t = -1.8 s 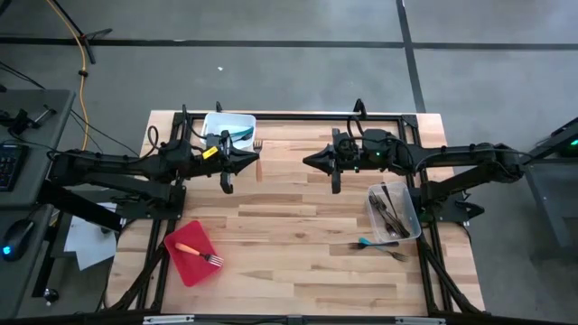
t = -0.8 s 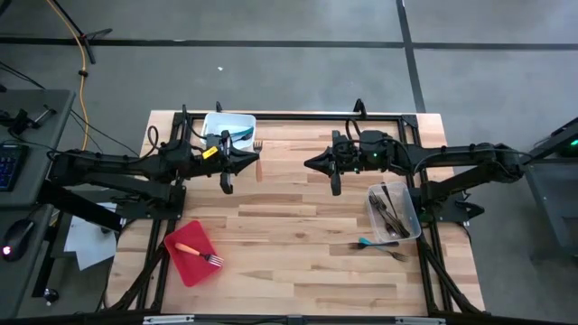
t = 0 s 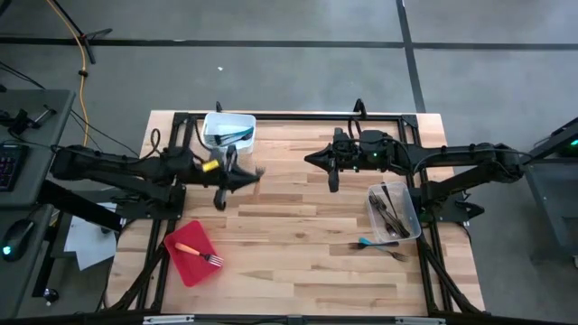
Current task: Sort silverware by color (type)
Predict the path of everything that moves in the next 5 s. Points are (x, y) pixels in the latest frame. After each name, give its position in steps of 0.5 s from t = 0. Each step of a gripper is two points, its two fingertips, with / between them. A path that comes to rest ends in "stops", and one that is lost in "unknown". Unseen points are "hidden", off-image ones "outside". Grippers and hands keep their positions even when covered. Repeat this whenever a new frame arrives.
orange-handled fork: (258, 184) (232, 218) (221, 237) (210, 249) (199, 250) (196, 249) stops
robot's left gripper: (259, 177)/(259, 177) (233, 213)/(233, 213) (222, 252)/(222, 252) (211, 250)/(211, 250) (202, 248)/(202, 248) (199, 246)/(199, 246) (196, 251)/(196, 251) (196, 252)/(195, 253) (197, 250)/(194, 256) (195, 249)/(191, 259) (194, 255)/(190, 264)
robot's right gripper: (305, 159)/(305, 159) (307, 162)/(307, 162) (308, 159)/(308, 159) (308, 157)/(308, 157) (305, 159)/(305, 159) (300, 165)/(300, 165) (299, 169)/(299, 169) (309, 160)/(309, 159) stops

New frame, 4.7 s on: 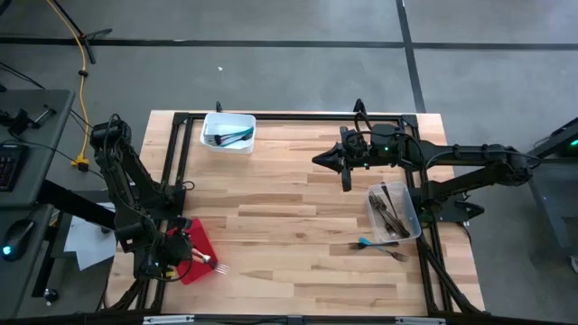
robot's left gripper: (195, 250)/(191, 259) (199, 250)/(195, 260) (207, 231)/(202, 242) (233, 178)/(234, 189) (255, 157)/(255, 166) (253, 144)/(255, 153) (253, 145)/(255, 154) (254, 146)/(255, 155) (256, 155)/(256, 155) stops
robot's right gripper: (313, 160)/(313, 160) (313, 160)/(313, 160) (313, 164)/(313, 164) (318, 165)/(318, 165) (324, 157)/(324, 157) (324, 155)/(324, 155) (324, 155)/(324, 155) (323, 152)/(324, 144) (323, 152)/(324, 143) (323, 152)/(324, 142) (333, 192)/(332, 183)

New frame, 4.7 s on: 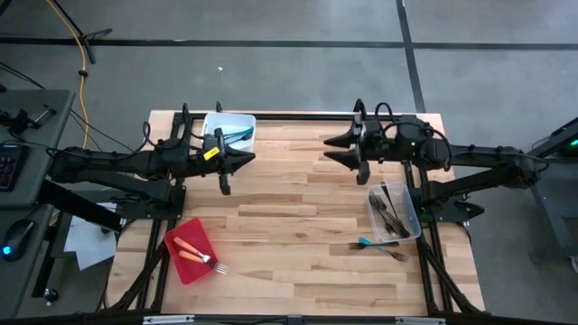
plain metal fork: (374, 245) (374, 245) hidden (374, 245) (374, 245) (374, 245) (368, 243) (361, 242) (354, 240) (331, 218) (316, 193)
robot's right gripper: (324, 152)/(324, 143) (349, 222)/(349, 214) (363, 256)/(361, 247) (357, 254)/(355, 244) (354, 251)/(353, 242) (353, 251)/(353, 243) (353, 250)/(353, 245) (349, 252)/(348, 247) (335, 252)/(334, 247) (312, 211)/(311, 207) (306, 182)/(307, 178)

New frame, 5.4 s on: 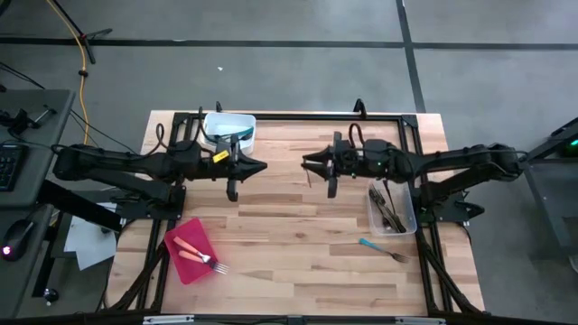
plain metal fork: (307, 173) (310, 175) (314, 177) (361, 190) (390, 199) (393, 206) (392, 210) stops
robot's right gripper: (302, 163)/(303, 159) (302, 162)/(303, 158) (303, 164)/(303, 159) (346, 179)/(347, 175) (379, 182)/(382, 180) (378, 193)/(381, 192) (379, 196)/(384, 194) (379, 197)/(384, 194) (377, 199)/(385, 195) (364, 178)/(370, 172) (329, 163)/(331, 153)

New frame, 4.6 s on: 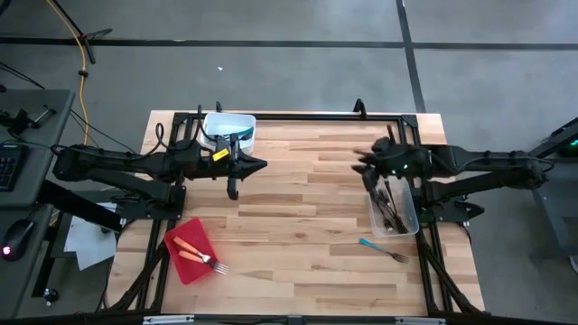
robot's right gripper: (354, 168)/(360, 162) (326, 163)/(327, 153) (320, 167)/(321, 157) (320, 166)/(321, 156) (320, 168)/(321, 159) (351, 231)/(353, 223) (384, 259)/(389, 252) (386, 256)/(394, 251) (382, 258)/(391, 253) (381, 259)/(389, 253) (376, 266)/(383, 259)

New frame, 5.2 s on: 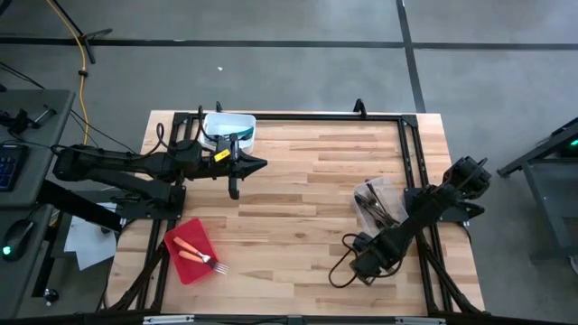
teal-handled fork: hidden (377, 255) (377, 255) (377, 260) (376, 265) (346, 243) (298, 202) (274, 172) (272, 163) stops
robot's right gripper: (373, 268)/(380, 261) (376, 269)/(384, 262) (374, 265)/(382, 260) (378, 262)/(385, 258) (381, 266)/(381, 265) (361, 275)/(361, 275) (293, 204)/(293, 204) (273, 179)/(273, 179) (273, 168)/(273, 168) stops

